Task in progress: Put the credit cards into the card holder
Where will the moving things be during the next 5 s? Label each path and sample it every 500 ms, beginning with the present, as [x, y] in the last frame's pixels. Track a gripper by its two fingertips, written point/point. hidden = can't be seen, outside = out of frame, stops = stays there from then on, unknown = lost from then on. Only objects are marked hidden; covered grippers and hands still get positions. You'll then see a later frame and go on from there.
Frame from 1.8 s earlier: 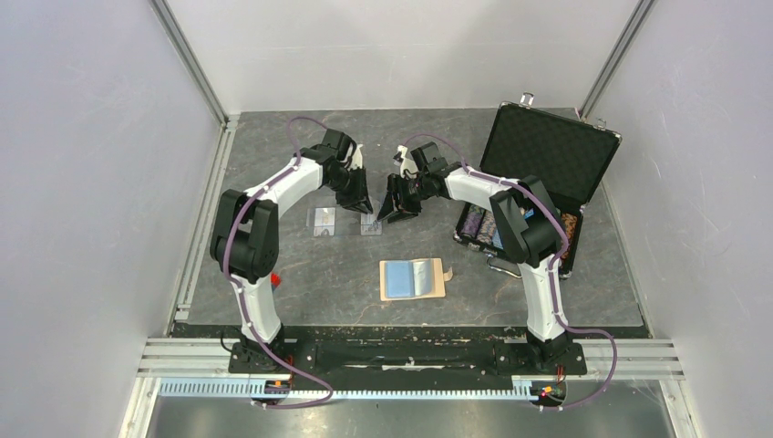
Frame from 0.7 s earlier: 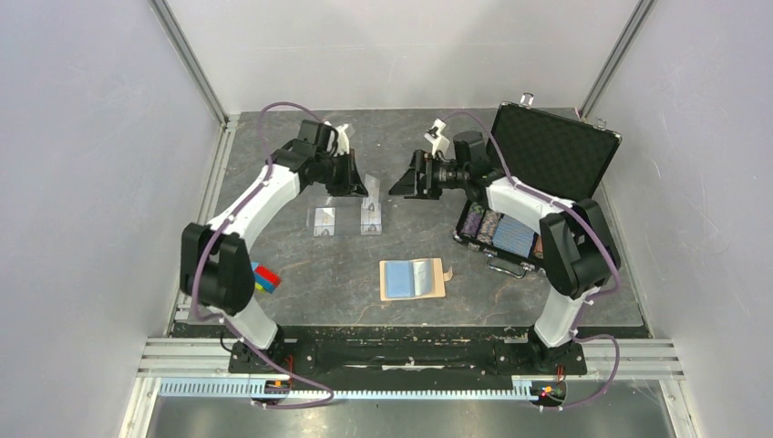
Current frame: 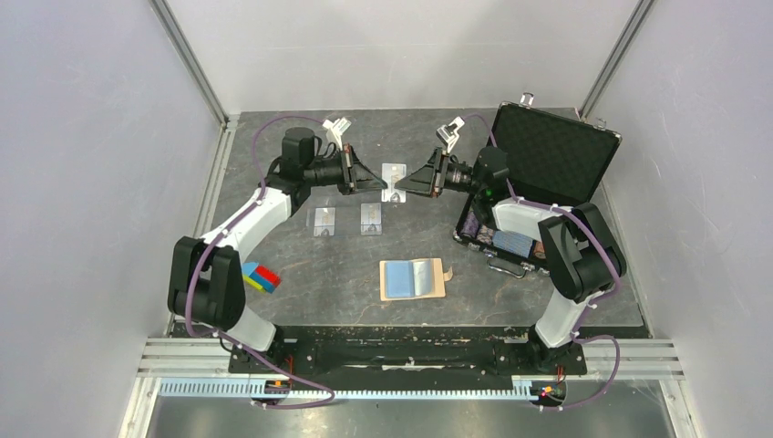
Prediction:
silver credit card: [394, 183] [396, 196] [409, 243] [421, 272] [422, 275] [420, 276] [417, 277] [414, 277] [410, 277] [405, 276] [398, 274]
robot's left gripper: [386, 185]/[386, 185] [383, 199]/[387, 196] [384, 246]/[387, 245] [379, 266]/[379, 266] [376, 279]/[376, 279] [378, 280]/[378, 280] [380, 280]/[380, 280] [381, 281]/[381, 281] [383, 280]/[383, 280] [384, 278]/[384, 278] [379, 267]/[379, 267]
robot's right gripper: [395, 187]/[396, 189] [398, 201]/[398, 201] [413, 248]/[413, 248] [423, 275]/[423, 275] [423, 276]/[423, 276] [421, 279]/[421, 279] [416, 281]/[416, 281] [411, 283]/[412, 284] [408, 278]/[414, 279] [398, 278]/[405, 279] [389, 271]/[396, 273]

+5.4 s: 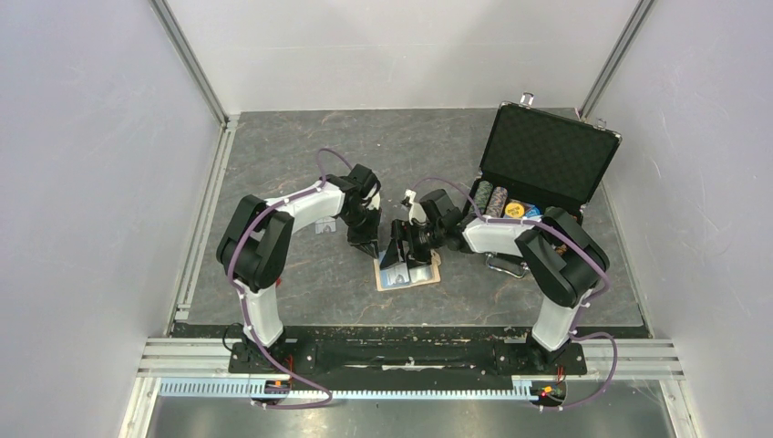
robot's left gripper: [377, 255]/[377, 255] [380, 257]/[380, 257] [382, 260]/[389, 259] [381, 262]/[391, 259] [388, 256]/[400, 251] [393, 256]/[402, 251] [387, 262]/[397, 257] [382, 266]/[393, 261] [393, 257]/[400, 254] [383, 266]/[395, 263] [382, 266]/[397, 262]
robot's right gripper: [382, 267]/[399, 269] [389, 271]/[409, 270] [398, 273]/[410, 271] [392, 276]/[408, 276] [395, 261]/[414, 253] [415, 259]/[419, 257] [411, 267]/[413, 266] [409, 270]/[409, 270] stops

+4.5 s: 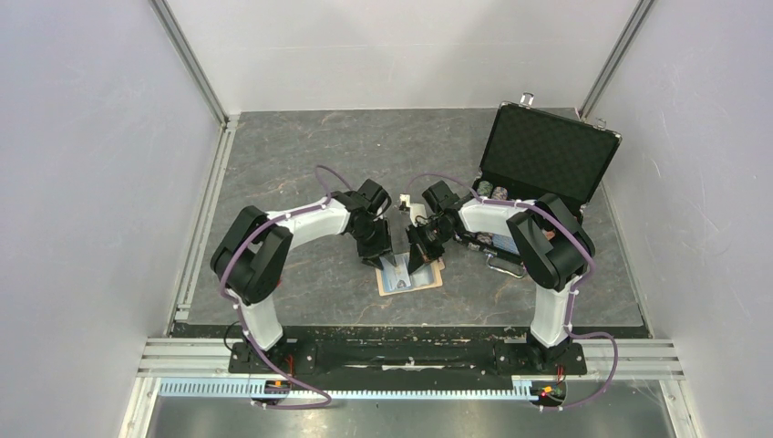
tan card holder with blue sleeves: [408, 272] [408, 272] [408, 272] [402, 266] [402, 259] stops
silver credit card: [397, 272] [397, 271] [397, 270] [399, 264] [405, 259] hidden hidden hidden hidden hidden hidden
robot's left gripper: [383, 267]/[395, 263] [382, 266]/[397, 262] [390, 262]/[395, 261] [393, 255]/[395, 255] [396, 248]/[403, 247] [409, 251]/[423, 250] [417, 241]/[434, 238] [364, 206]/[378, 197] [358, 215]/[363, 212] stops
robot's right gripper: [409, 272]/[409, 272] [409, 272]/[409, 272] [409, 273]/[409, 273] [408, 267]/[408, 267] [415, 243]/[416, 243] [424, 230]/[426, 230] [421, 220]/[430, 219] [380, 199]/[389, 199] [373, 205]/[376, 206] [374, 202]/[378, 203] [381, 201]/[385, 201]

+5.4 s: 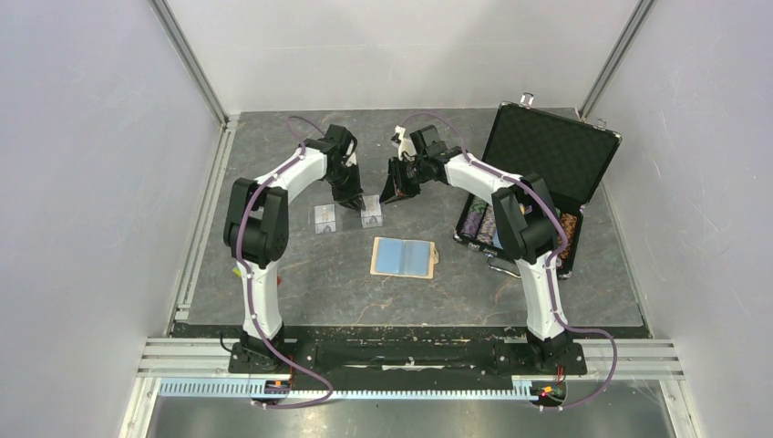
silver credit card: [371, 212] [374, 212] [380, 213] [385, 212] [389, 209] [390, 209] [390, 209] [388, 205] [391, 218] [400, 242] [400, 245]
clear tray with stacks of cards: [347, 215] [349, 214] [356, 215] [361, 214] stops
robot's left gripper: [361, 209]/[364, 208] [366, 213]/[366, 213] [372, 213]/[372, 213] [376, 210]/[381, 209] [383, 203]/[388, 202] [389, 200]/[394, 199] [389, 203]/[390, 203] [386, 202]/[386, 202] [389, 216]/[389, 216] [397, 244]/[397, 244] [394, 244]/[394, 244]
robot's right gripper: [381, 201]/[384, 201] [381, 203]/[384, 203] [382, 206]/[385, 206] [387, 203]/[390, 203] [395, 195]/[399, 195] [399, 199]/[403, 199] [400, 198]/[409, 199] [404, 199]/[416, 199] [416, 224]/[430, 224] [427, 252]/[442, 252] [433, 254]/[444, 253]

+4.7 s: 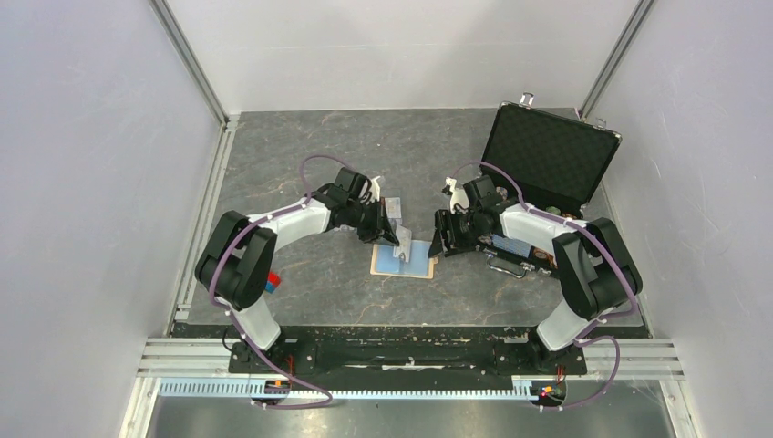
robot's left gripper: [398, 243]/[398, 243] [395, 246]/[395, 246] [397, 251]/[397, 251] [398, 252]/[398, 252] [396, 257]/[396, 257] [397, 258]/[397, 258] [397, 253]/[397, 253] [398, 254]/[398, 254] [401, 255]/[401, 255] [393, 256]/[408, 255] [397, 256]/[412, 256]

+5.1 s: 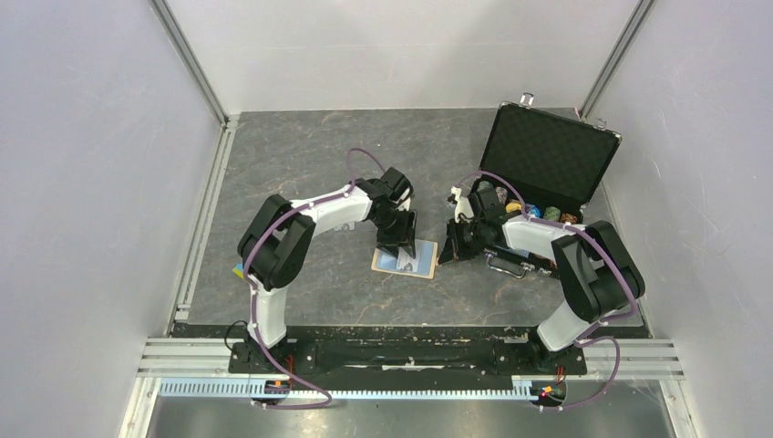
robot's left gripper: [399, 256]/[414, 256] [411, 256]/[427, 257] [394, 242]/[414, 241] [375, 209]/[389, 205] [380, 206]/[382, 206] [371, 207]/[378, 206] [381, 207]/[381, 207] [379, 207]/[384, 207] [377, 208]/[383, 207] stops
robot's right gripper: [440, 262]/[440, 262] [439, 262]/[440, 262] [434, 251]/[442, 251] [412, 216]/[423, 217] [398, 206]/[407, 208] [397, 206]/[405, 208] [397, 206]/[405, 208] [398, 210]/[406, 212] [399, 211]/[407, 212] [400, 216]/[408, 218] [402, 218]/[409, 220]

